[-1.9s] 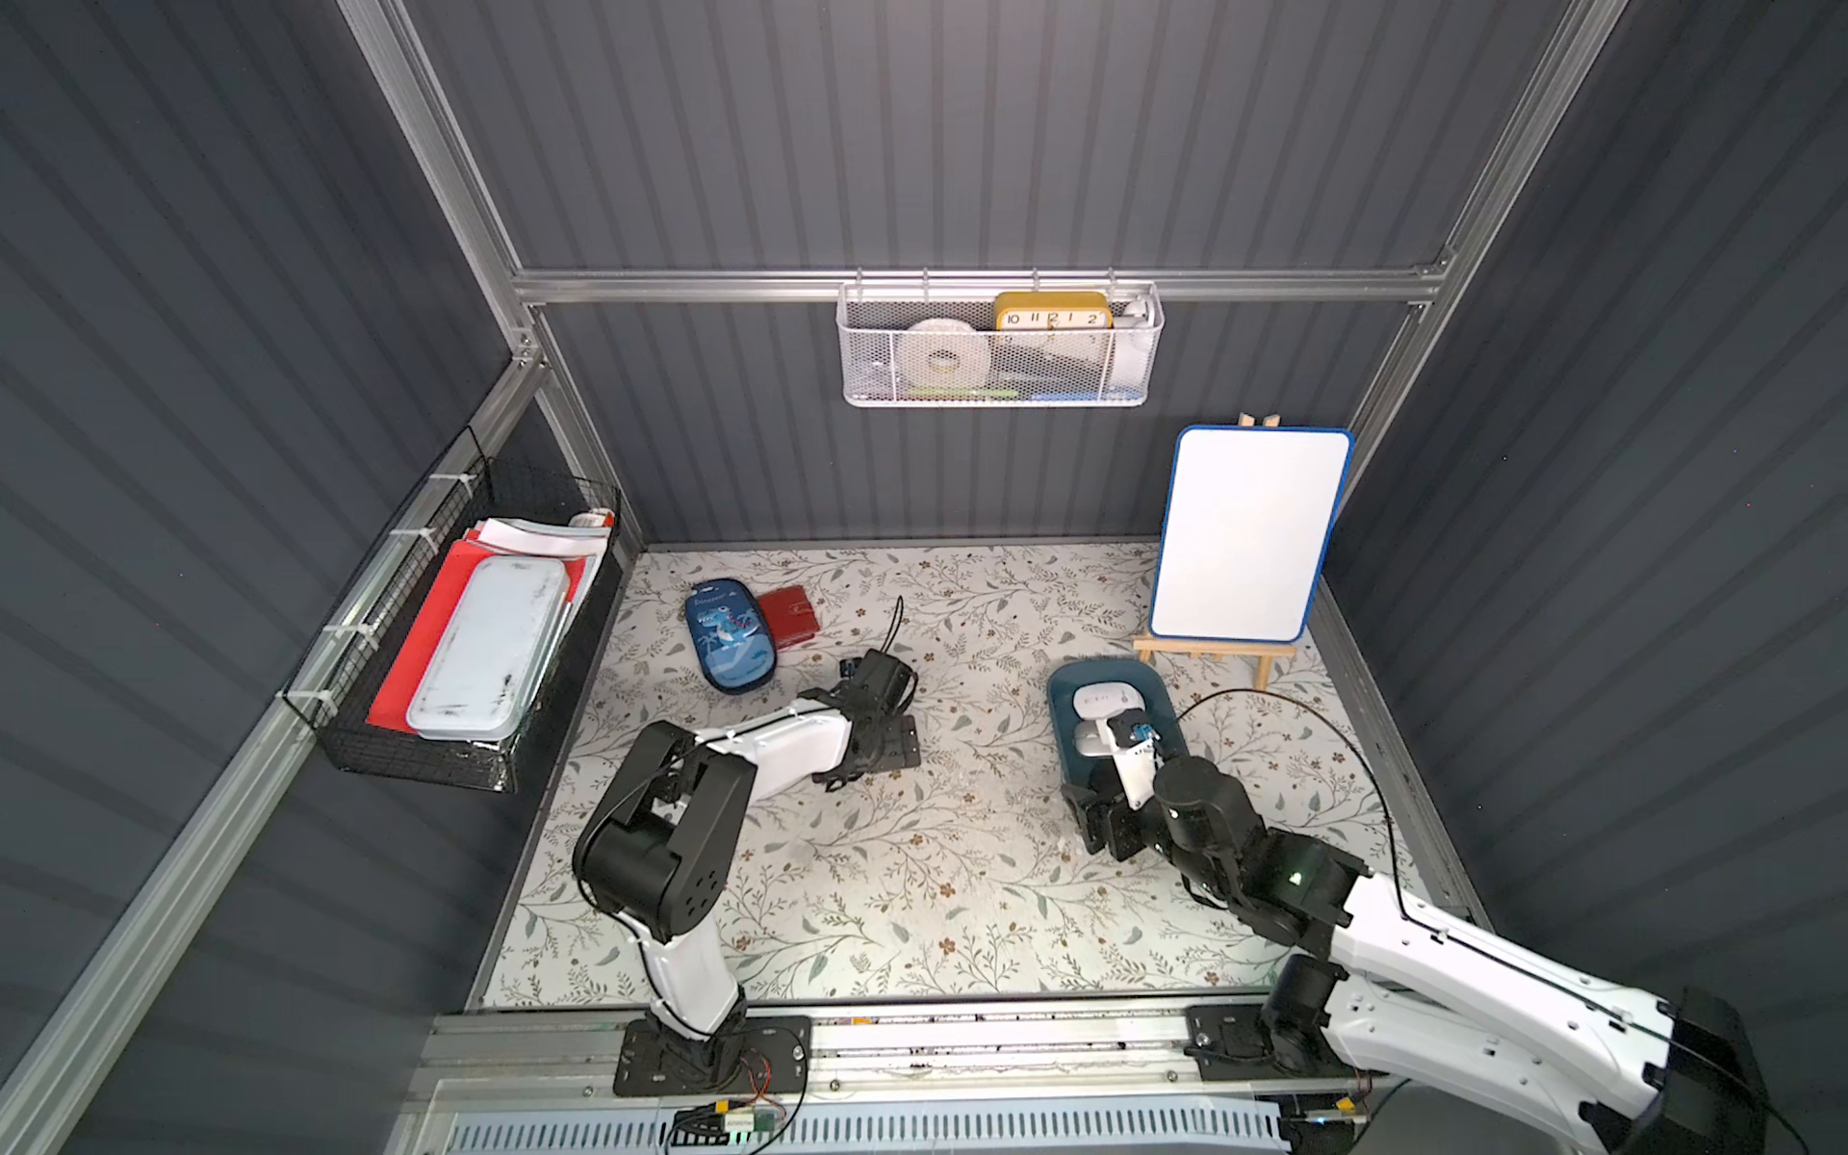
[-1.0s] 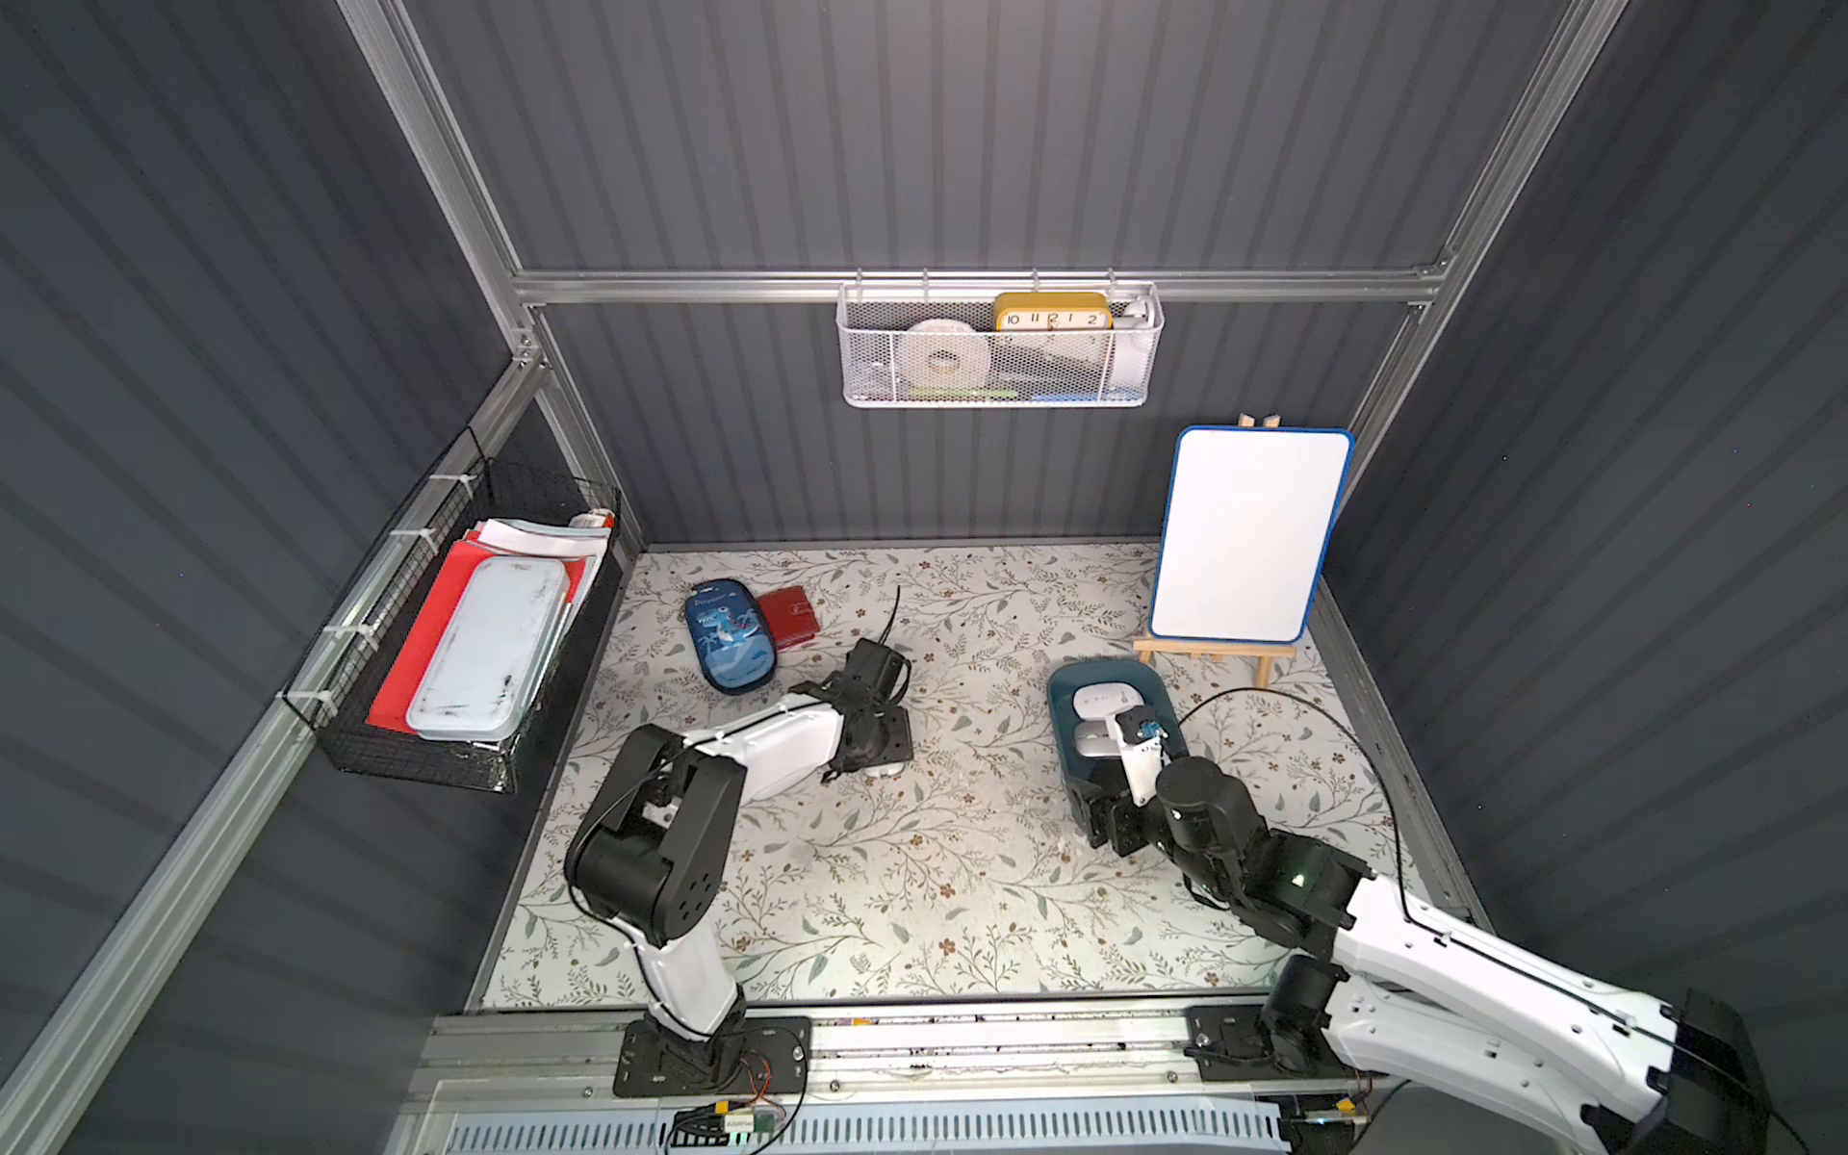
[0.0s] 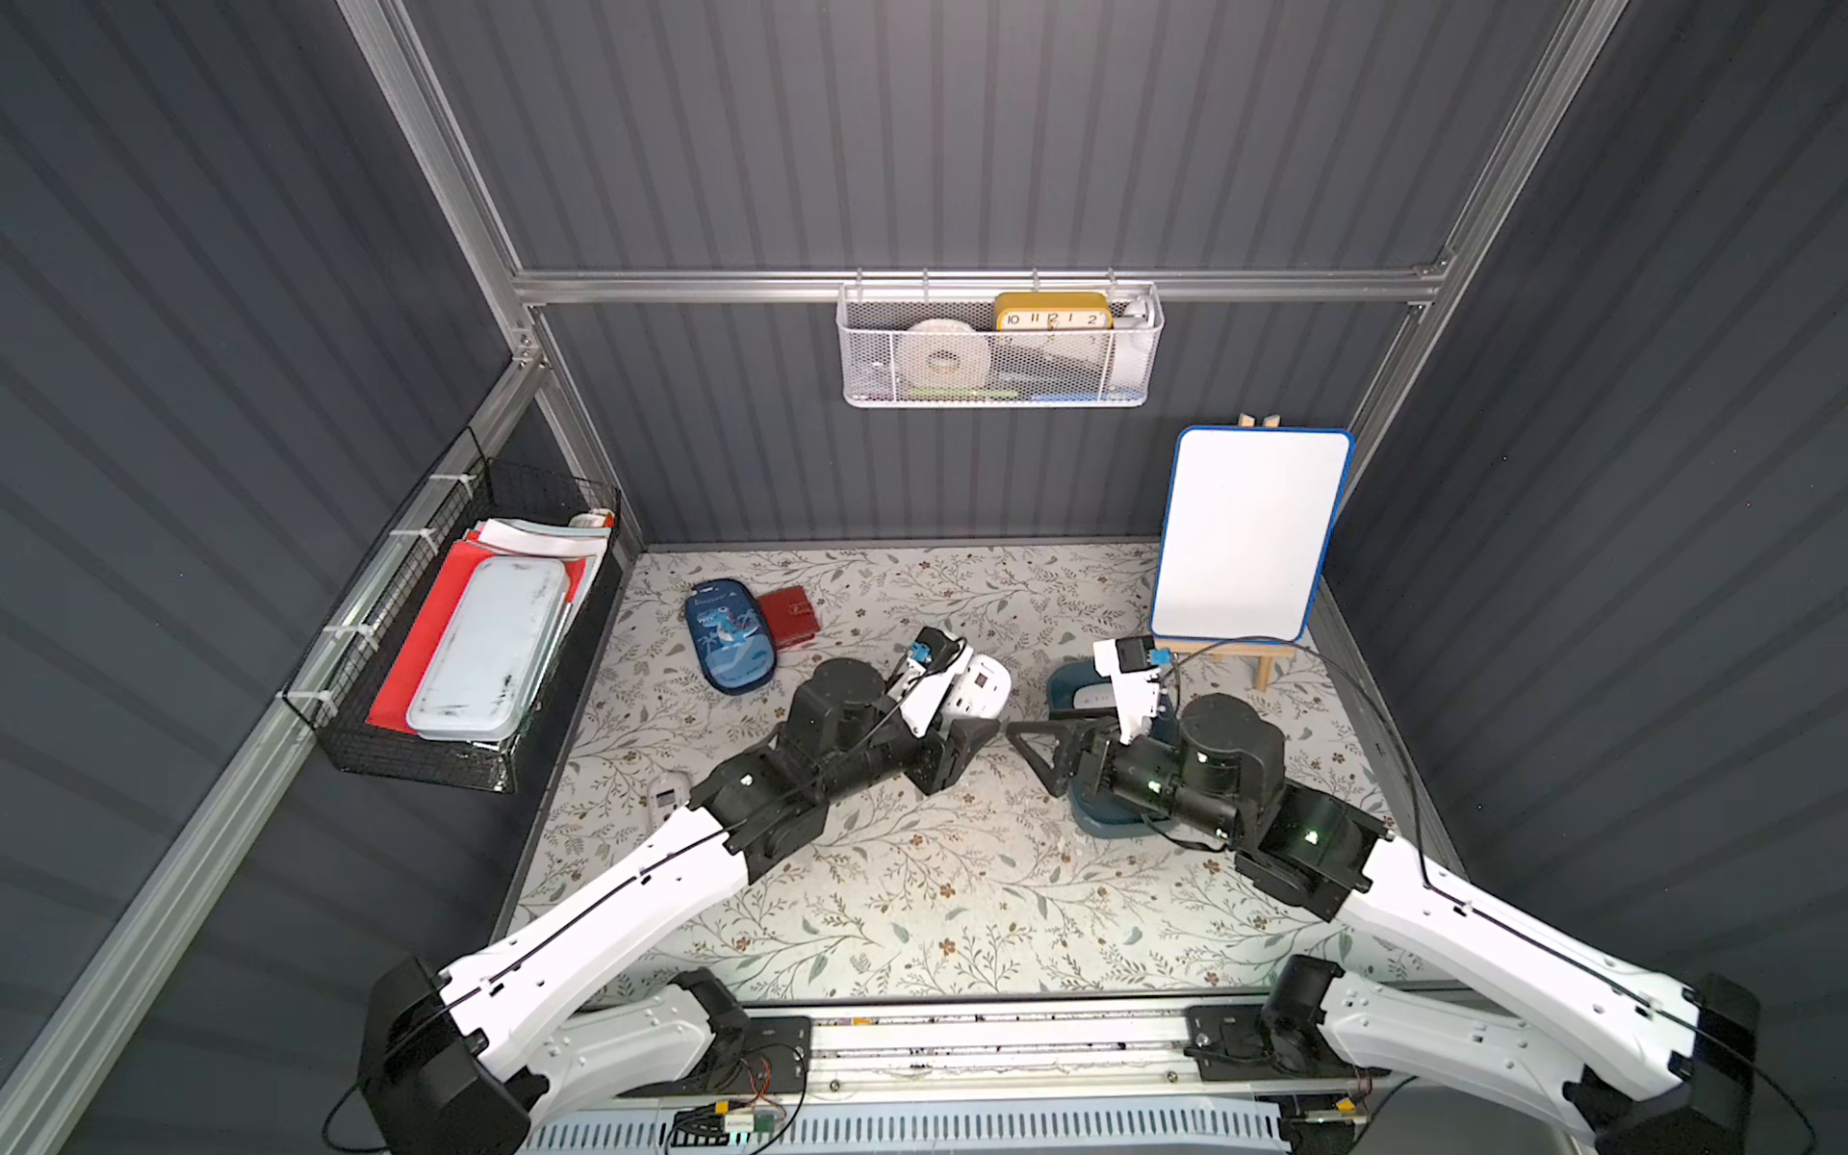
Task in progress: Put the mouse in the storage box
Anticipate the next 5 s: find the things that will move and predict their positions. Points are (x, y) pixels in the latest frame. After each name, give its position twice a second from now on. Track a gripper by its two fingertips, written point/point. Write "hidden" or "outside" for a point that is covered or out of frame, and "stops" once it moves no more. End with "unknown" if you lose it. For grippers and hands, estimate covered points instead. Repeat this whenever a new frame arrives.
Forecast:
white computer mouse: (979, 693) (976, 695) (985, 696) (1048, 694) (1089, 700) (1103, 696) hidden hidden hidden (1115, 690) (1115, 690)
robot's left gripper: (957, 691)/(991, 722) (956, 696)/(990, 728) (947, 693)/(993, 734) (885, 687)/(957, 717) (865, 698)/(940, 720) (862, 699)/(937, 721) (863, 700)/(938, 721) (865, 705)/(940, 725) (863, 714)/(938, 731) (787, 715)/(856, 693) (743, 733)/(799, 697)
robot's right gripper: (1010, 727)/(1049, 712) (964, 694)/(990, 689) (959, 698)/(971, 696) (1052, 683)/(1070, 676) (1118, 705)/(1134, 696) (1129, 689)/(1144, 681) (1117, 677)/(1131, 668) (1108, 680)/(1122, 672) (1091, 680)/(1130, 661) (1081, 725)/(1132, 706) (1057, 771)/(1105, 741)

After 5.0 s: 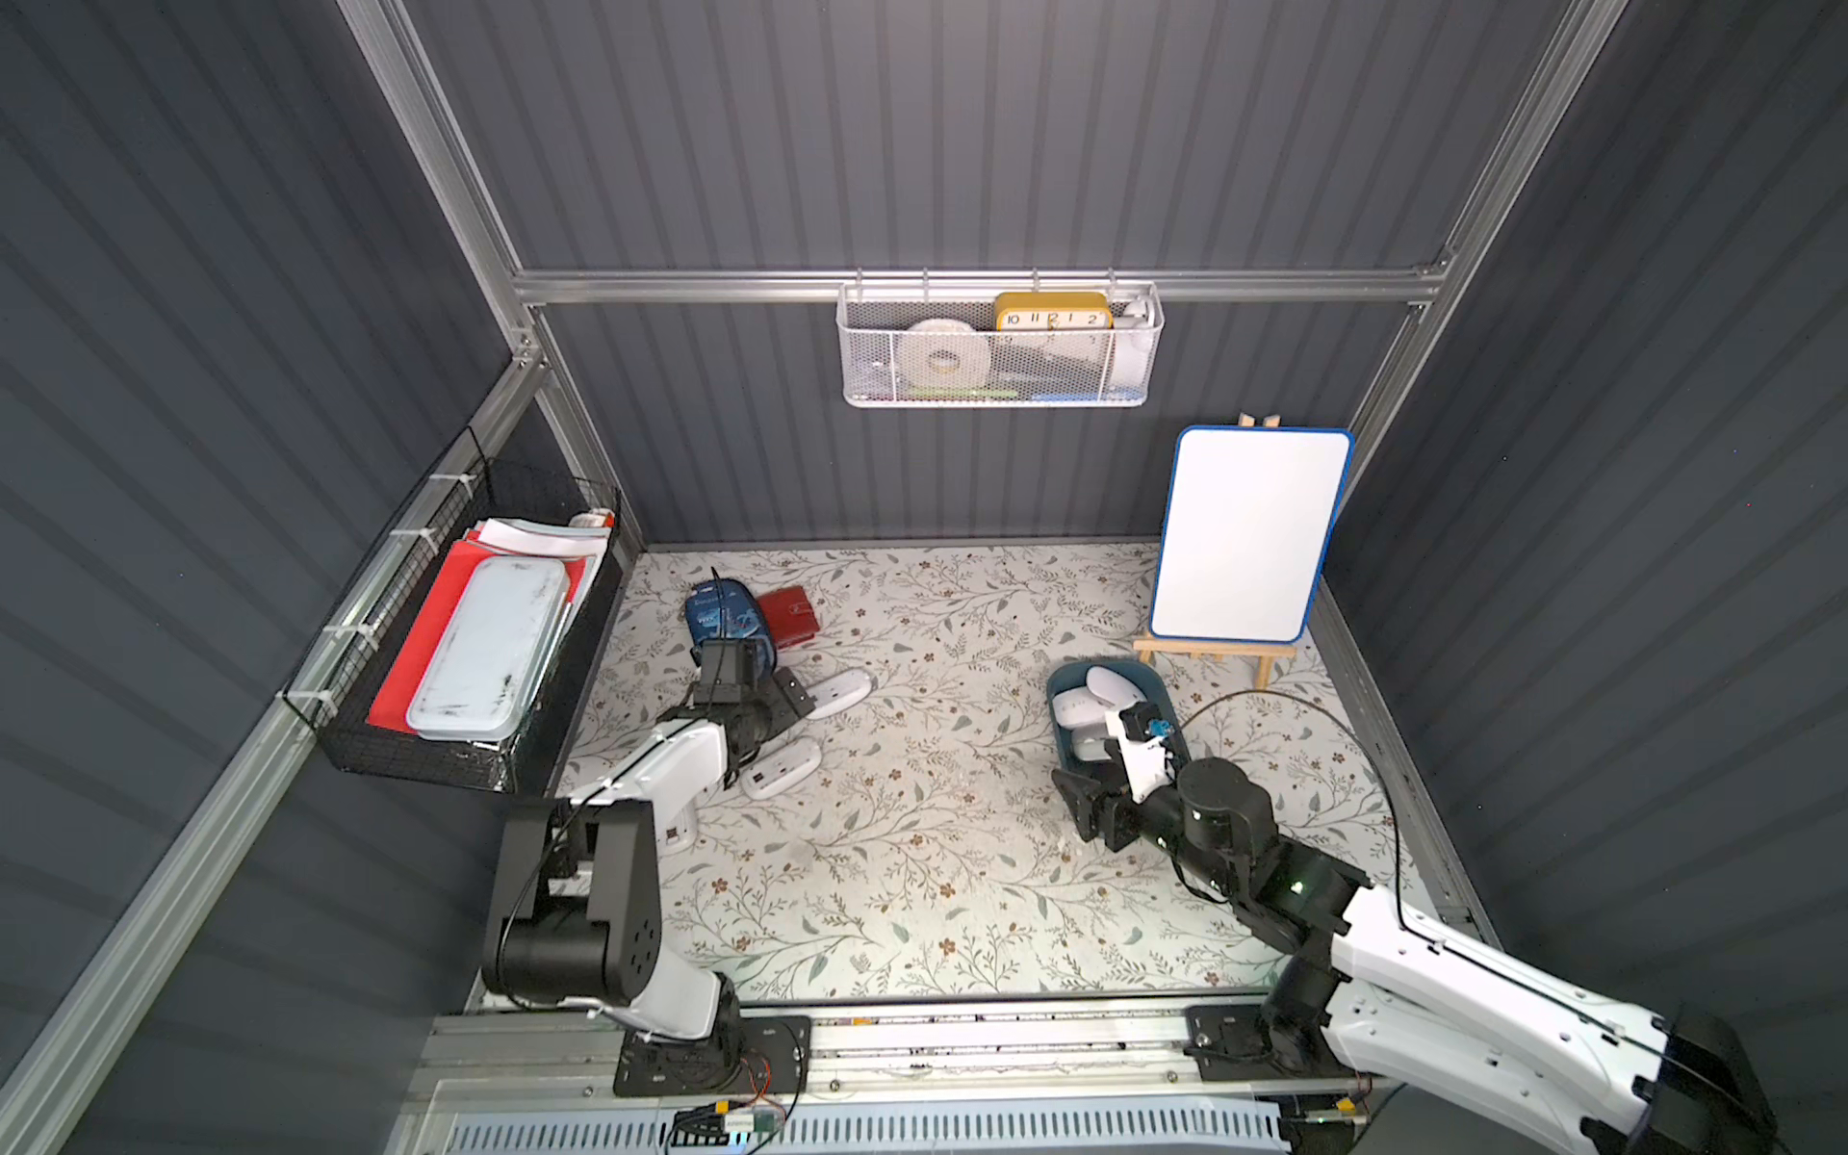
white computer mouse: (782, 768) (789, 774) (807, 783) (827, 781) (846, 786) (895, 733) (972, 673) (997, 675) (995, 681) (998, 681) (1017, 686)
robot's left gripper: (743, 733)/(799, 697) (768, 763)/(820, 727) (789, 777)/(840, 745) (813, 767)/(861, 744) (830, 776)/(867, 762) (862, 744)/(901, 731) (958, 668)/(1000, 679) (981, 657)/(1017, 690) (983, 666)/(1017, 703) (982, 669)/(1015, 706) (929, 652)/(996, 702)
robot's right gripper: (1057, 771)/(1105, 741) (1065, 764)/(1117, 738) (1068, 761)/(1122, 737) (1073, 758)/(1128, 737) (1075, 756)/(1131, 736) (1079, 753)/(1136, 735) (1087, 729)/(1141, 719) (1069, 707)/(1103, 700) (1014, 676)/(1039, 675) (988, 666)/(1000, 666) (1009, 670)/(1022, 667)

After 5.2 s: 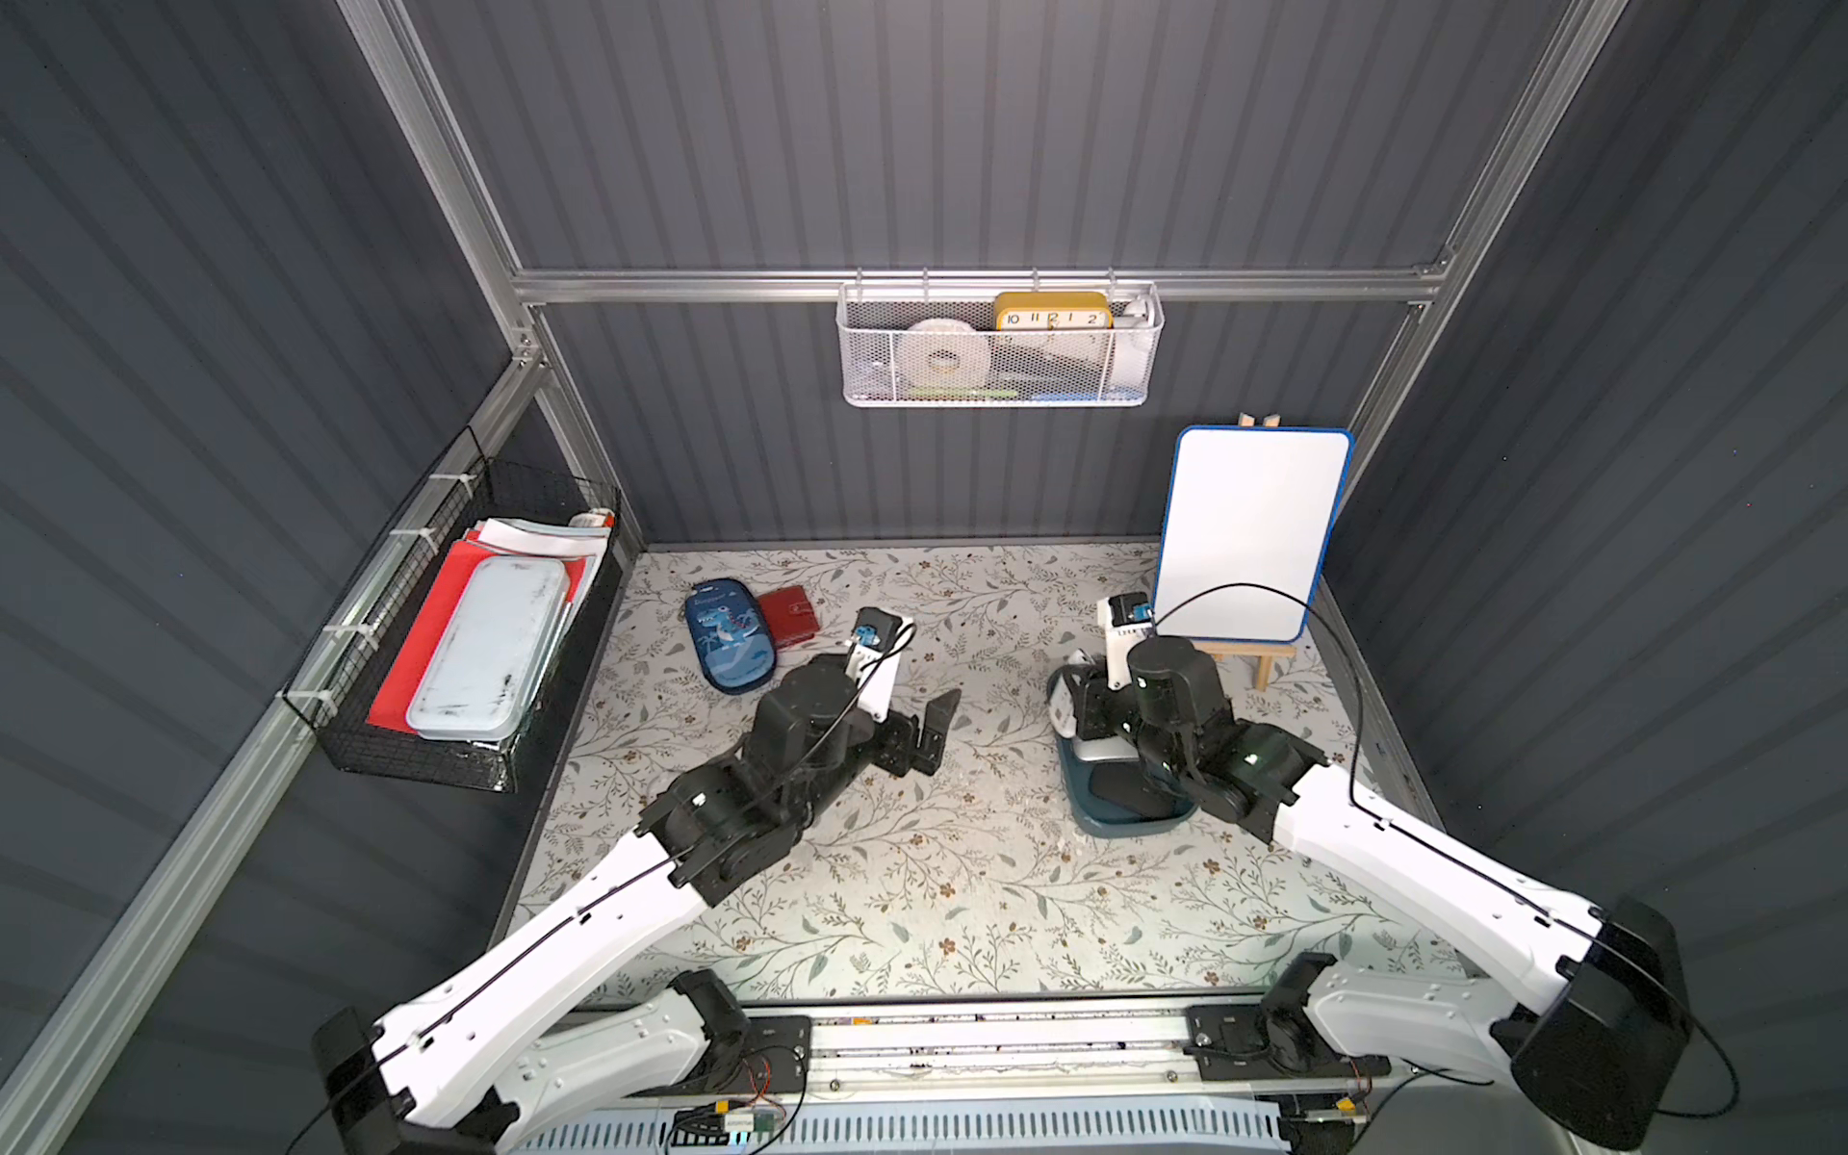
white computer mouse: (1071, 702) hidden hidden hidden hidden hidden hidden (1129, 733) stops
silver mouse with white underside: hidden hidden (670, 811) (670, 811) (670, 811) (670, 811) (670, 811) (671, 811) (674, 809) (698, 802) (734, 792)
robot's left gripper: (874, 656)/(953, 691) (824, 689)/(907, 705) (832, 706)/(912, 714) (832, 706)/(912, 714) (836, 716)/(915, 714) (796, 711)/(863, 685) (709, 759)/(765, 713) (644, 812)/(686, 751) (650, 816)/(690, 755) (687, 802)/(730, 751) (720, 789)/(761, 750)
robot's right gripper: (1069, 669)/(1086, 666) (1146, 697)/(1164, 694) (1143, 706)/(1159, 701) (1125, 712)/(1141, 705) (1101, 720)/(1141, 699) (1091, 729)/(1147, 707) (1064, 754)/(1116, 726) stops

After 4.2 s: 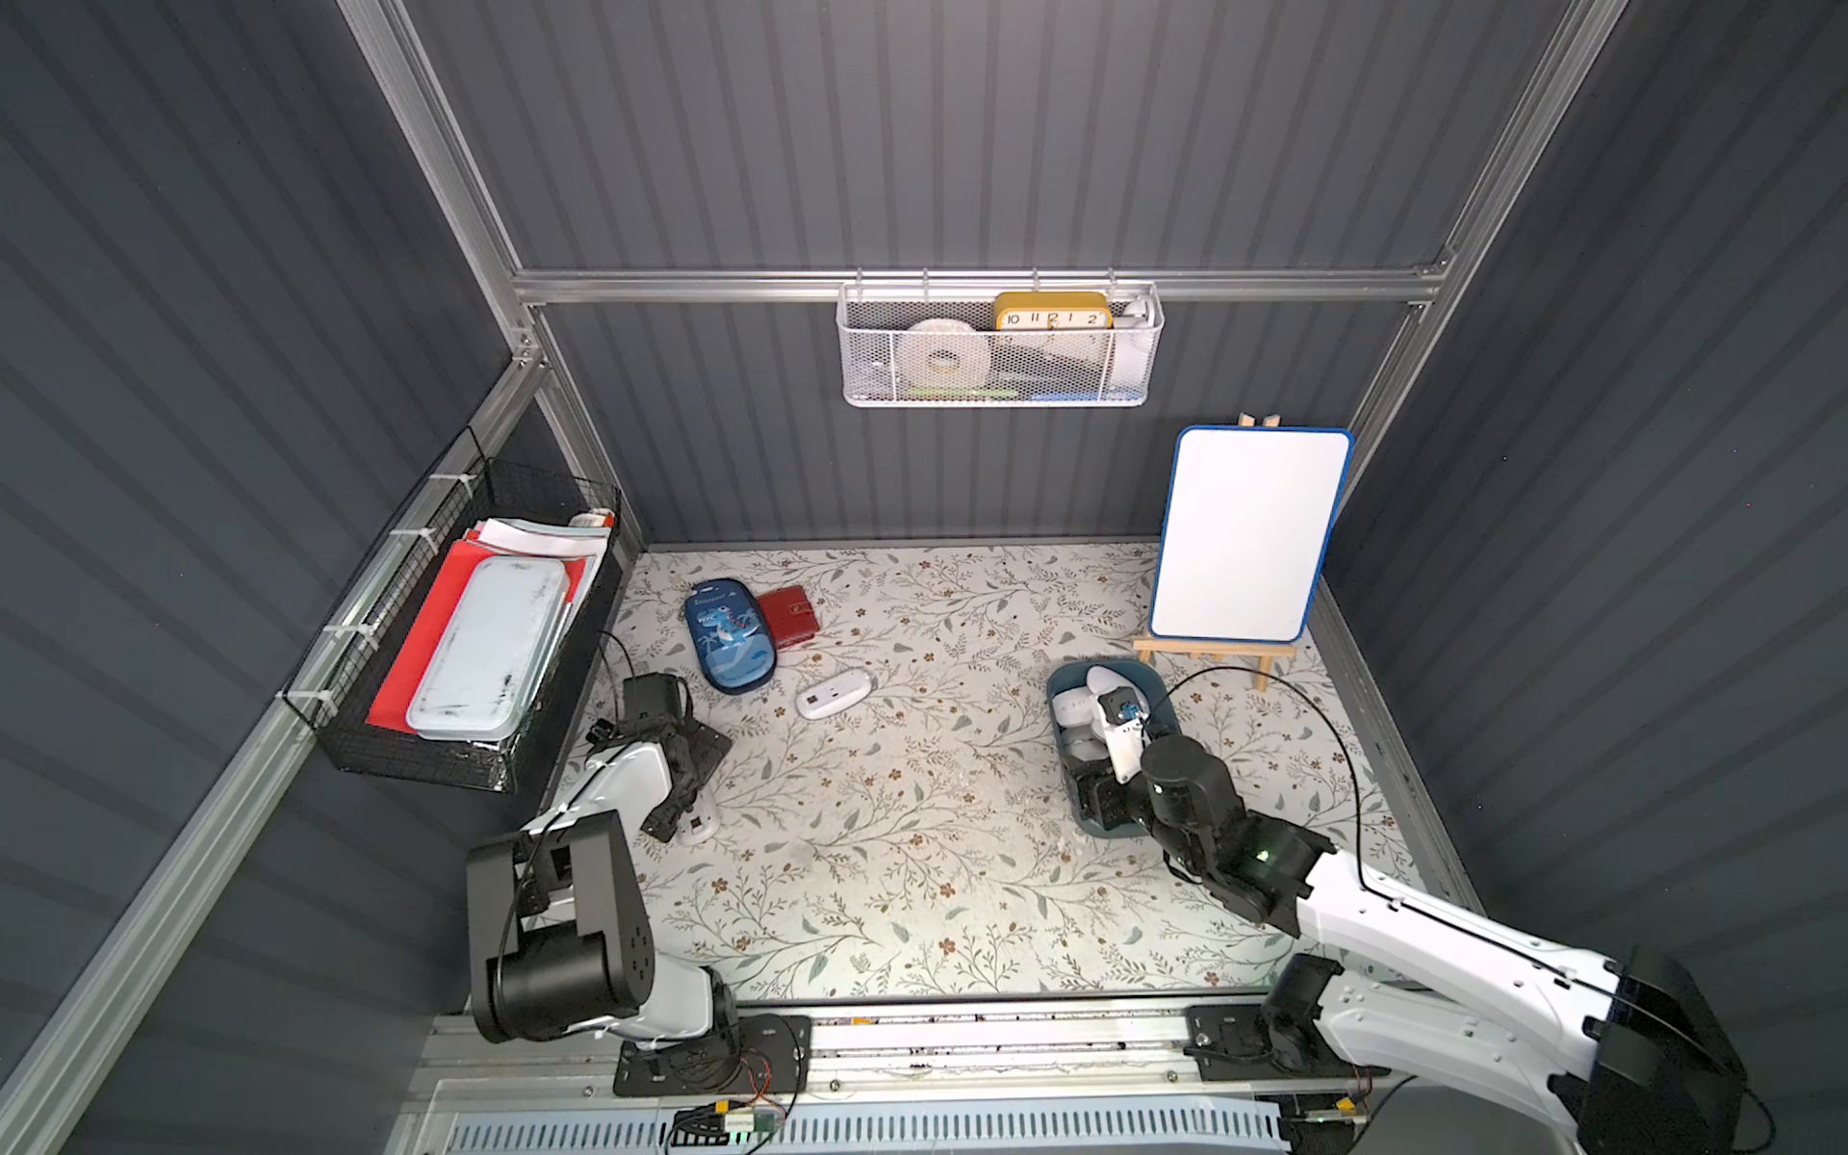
silver mouse with white underside: (676, 808) (712, 798) (749, 787) (785, 777) (832, 702) (979, 684) (1022, 800) (1022, 800) (1022, 800) hidden hidden
robot's left gripper: (665, 815)/(708, 755) (700, 793)/(740, 752) (736, 791)/(778, 753) (771, 791)/(802, 765) (807, 700)/(837, 679) (941, 638)/(970, 652) (964, 679)/(996, 704) (1006, 776)/(1049, 810) (1030, 771)/(1073, 804) (999, 799)/(1038, 829) (991, 790)/(1026, 812)
robot's right gripper: (1064, 754)/(1117, 726) (1065, 752)/(1118, 724) (1066, 751)/(1119, 724) (1069, 746)/(1123, 721) (1077, 737)/(1130, 714) (1101, 710)/(1140, 696) (1072, 712)/(1111, 704) (1113, 734)/(1164, 732) (1148, 736)/(1203, 738) stops

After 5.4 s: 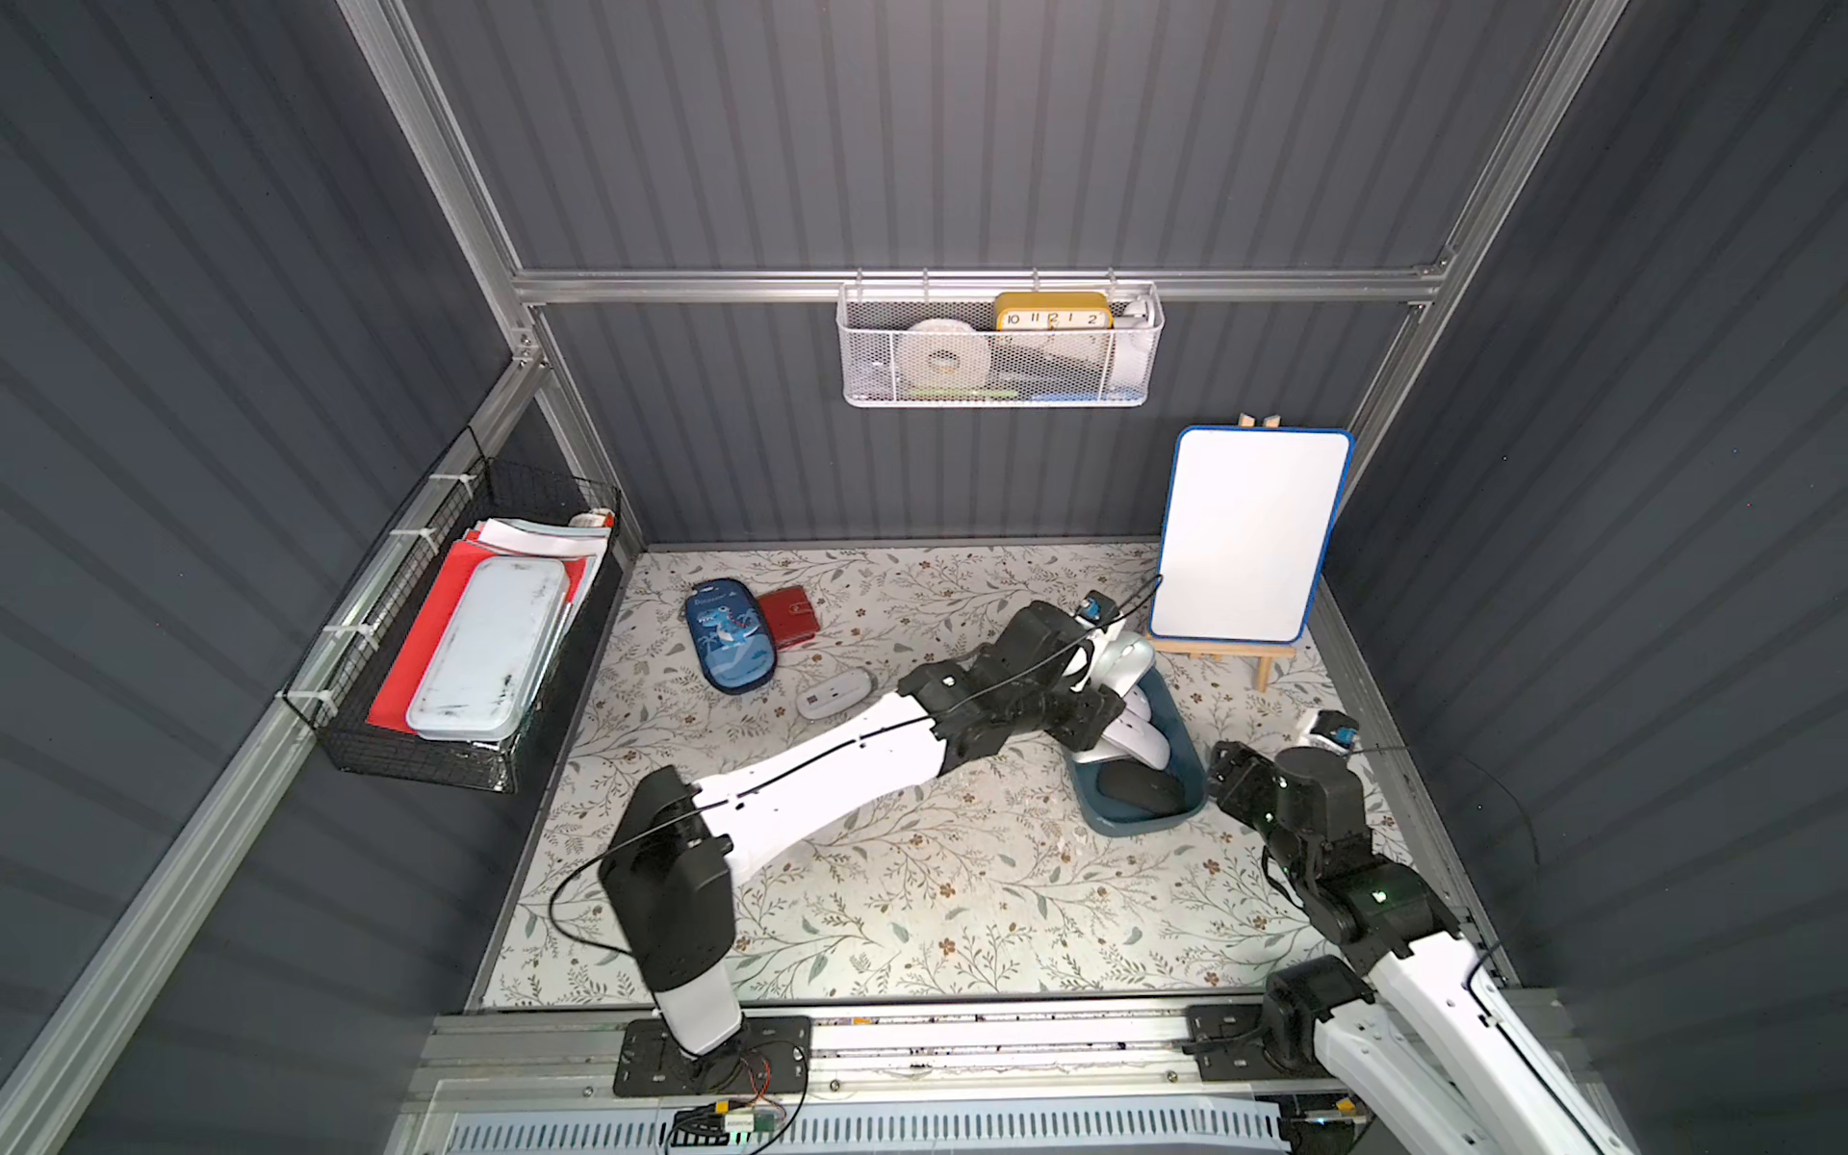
silver mouse with white underside: (1117, 670) (1123, 722) (1129, 773) (1132, 796) stops
silver mouse with white underside: (835, 693) (835, 693) (835, 693) (835, 693) (835, 693) (835, 693) hidden hidden (846, 684) (917, 655) (1007, 667)
robot's left gripper: (1081, 678)/(1118, 705) (1097, 744)/(1126, 772) (1120, 753)/(1161, 804) (990, 643)/(1053, 676) (802, 646)/(864, 640) (809, 690)/(867, 680) (807, 699)/(864, 688) (821, 682)/(879, 673) (830, 677)/(865, 673) (866, 685)/(901, 683) (999, 668)/(1034, 687)
robot's right gripper: (1220, 745)/(1274, 773) (1257, 752)/(1303, 791) (1249, 753)/(1295, 791) (1229, 747)/(1272, 777) (1193, 750)/(1231, 774) (1199, 746)/(1239, 771) (1204, 744)/(1244, 770) (1205, 744)/(1246, 770) (1206, 744)/(1246, 771) (1203, 743)/(1242, 768) (1154, 719)/(1180, 738)

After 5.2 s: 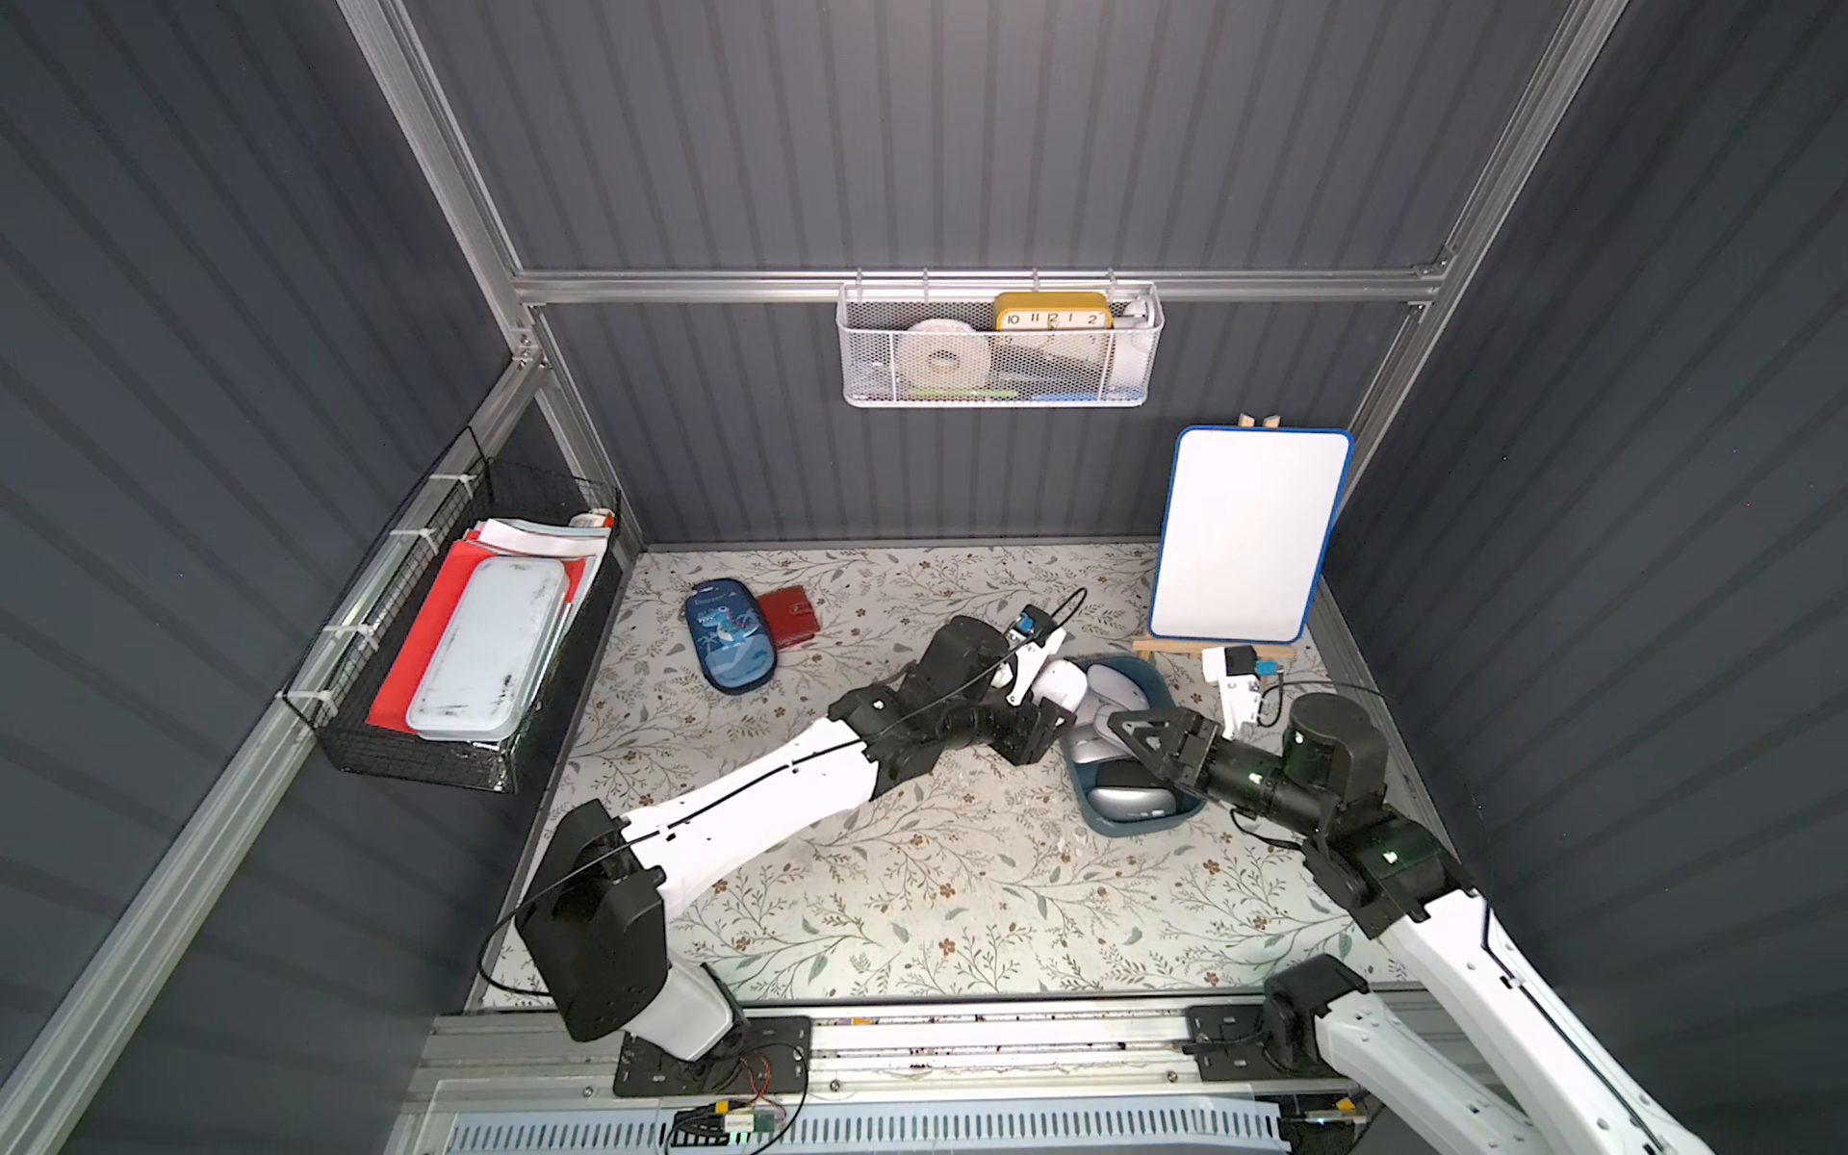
silver mouse with white underside: (1057, 690) (1063, 696) (1067, 703) (1093, 723) (1149, 736) hidden hidden (1146, 754) stops
robot's left gripper: (1034, 691)/(1068, 716) (1043, 703)/(1076, 731) (1048, 711)/(1081, 740) (984, 690)/(1053, 727) (928, 705)/(1002, 728) (923, 711)/(997, 731) (844, 688)/(920, 686) (672, 691)/(744, 662) (675, 661)/(744, 644) stops
robot's right gripper: (1111, 718)/(1133, 729) (1075, 709)/(1100, 720) (1060, 696)/(1070, 701) (1100, 684)/(1114, 686) (1155, 708)/(1173, 707) (1126, 731)/(1159, 721) (1093, 703)/(1145, 688) (1229, 709)/(1298, 726) (1221, 709)/(1284, 725) (1209, 682)/(1278, 697) (1206, 685)/(1276, 699)

